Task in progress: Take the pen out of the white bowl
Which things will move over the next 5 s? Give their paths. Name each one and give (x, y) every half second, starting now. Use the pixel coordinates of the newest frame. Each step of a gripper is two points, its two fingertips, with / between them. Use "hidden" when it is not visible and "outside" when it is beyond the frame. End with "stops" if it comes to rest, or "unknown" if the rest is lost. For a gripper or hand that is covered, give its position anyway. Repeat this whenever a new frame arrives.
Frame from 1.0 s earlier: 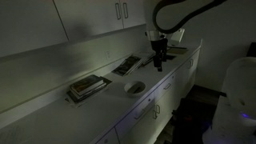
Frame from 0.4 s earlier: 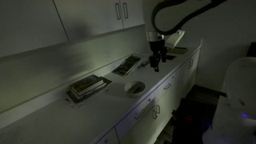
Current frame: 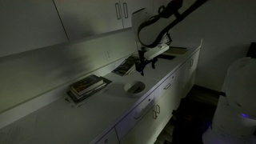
dark pen: (136, 90) (136, 90) (136, 90) (136, 90) (136, 90) (136, 90) (136, 90) (136, 90) (135, 88) (131, 85) (124, 89)
gripper: (153, 68)/(143, 75) (144, 73)/(133, 76) (141, 79)/(130, 80) (139, 86)/(131, 85) (136, 90)/(131, 88) (133, 92)/(129, 90) (136, 94)/(131, 92) (136, 94)/(133, 93) (135, 94)/(134, 93) (133, 86)/(132, 85) (125, 88)/(124, 88)

